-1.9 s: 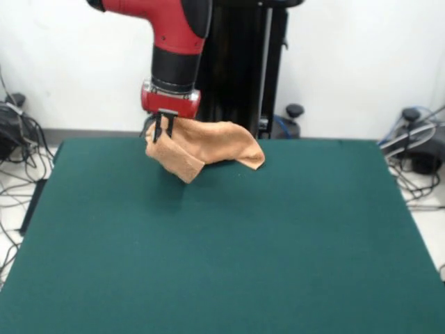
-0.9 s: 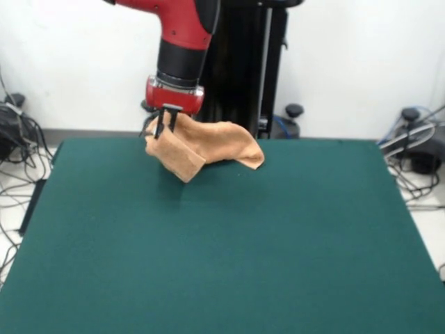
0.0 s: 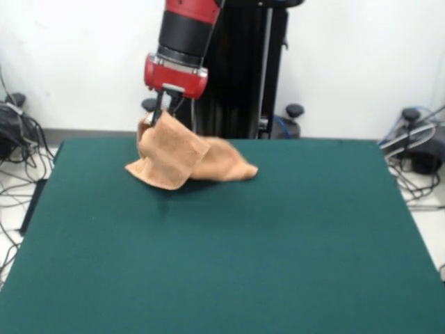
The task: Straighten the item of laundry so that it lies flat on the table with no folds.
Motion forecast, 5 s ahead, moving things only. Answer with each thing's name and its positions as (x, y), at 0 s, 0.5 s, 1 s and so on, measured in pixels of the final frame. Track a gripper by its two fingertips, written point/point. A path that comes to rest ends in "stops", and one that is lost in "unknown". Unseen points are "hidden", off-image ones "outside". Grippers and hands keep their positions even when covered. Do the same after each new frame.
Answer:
orange towel: (185, 155) (175, 153) (173, 155) (174, 155) (175, 149) (151, 148) (134, 140) (126, 125) (91, 112) (86, 109) (92, 115)
gripper: (161, 127)/(161, 127) (145, 112)/(145, 112) (144, 116)/(144, 116) (149, 115)/(149, 115) (153, 102)/(153, 102) (131, 83)/(131, 83) (109, 66)/(109, 66) (102, 45)/(102, 45) (51, 32)/(51, 32) (44, 36)/(44, 36) (79, 60)/(79, 60)

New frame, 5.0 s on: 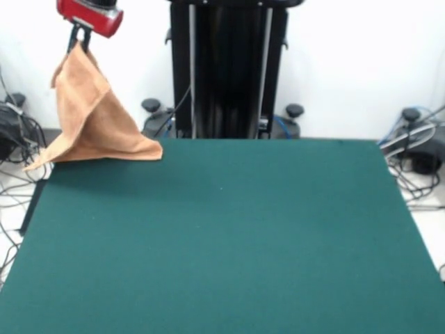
orange towel: (92, 115) (99, 103) (104, 131) (123, 148) (108, 151) (106, 140) (58, 92) (36, 86) (54, 111) (102, 150) (112, 151)
gripper: (79, 60)/(79, 60) (88, 33)/(88, 33) (108, 77)/(108, 77) (102, 79)/(102, 79) (97, 77)/(97, 77) (95, 64)/(95, 64) (25, 10)/(25, 10) outside (43, 43)/(43, 43) (107, 93)/(107, 93) (124, 91)/(124, 91)

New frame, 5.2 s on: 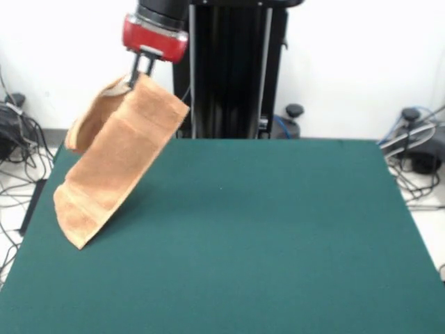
orange towel: (115, 152) (147, 158) (161, 152) (166, 150) (170, 152) (178, 149) (186, 149) (189, 148) stops
gripper: (142, 92)/(142, 92) (184, 96)/(184, 96) (196, 87)/(196, 87) (189, 84)/(189, 84) (202, 87)/(202, 87) (218, 89)/(218, 89) (224, 88)/(224, 88) (220, 72)/(220, 72) (209, 73)/(209, 73) (203, 78)/(203, 78) (209, 78)/(209, 78)

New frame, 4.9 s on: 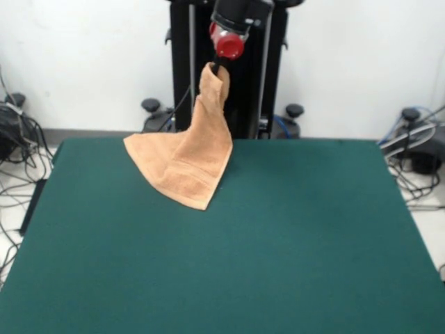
orange towel: (189, 147) (185, 140) (180, 137) (178, 141) (179, 144) (182, 155) stops
gripper: (210, 79)/(210, 79) (195, 67)/(195, 67) (181, 61)/(179, 57) (174, 62)/(169, 53) (179, 56)/(173, 47) outside (208, 7)/outside (193, 44)/(182, 37) (180, 61)/(170, 53) (170, 68)/(159, 58) (181, 96)/(164, 85)

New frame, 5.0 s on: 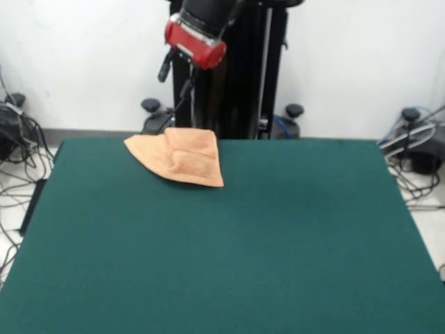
gripper: (181, 96)/(164, 85) (163, 116)/(143, 104) (158, 126)/(137, 115) (174, 122)/(153, 111) (189, 129)/(167, 118) (192, 139)/(172, 130) (203, 149)/(183, 142) (187, 147)/(168, 140) (166, 141)/(147, 133) (185, 151)/(165, 146) (196, 158)/(176, 155)

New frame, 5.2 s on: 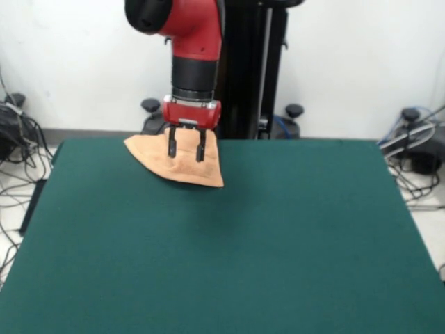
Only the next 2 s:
gripper: (197, 160)/(176, 157) (197, 161)/(176, 158) (198, 159)/(178, 158) (171, 155)/(151, 151) (163, 153)/(143, 149)

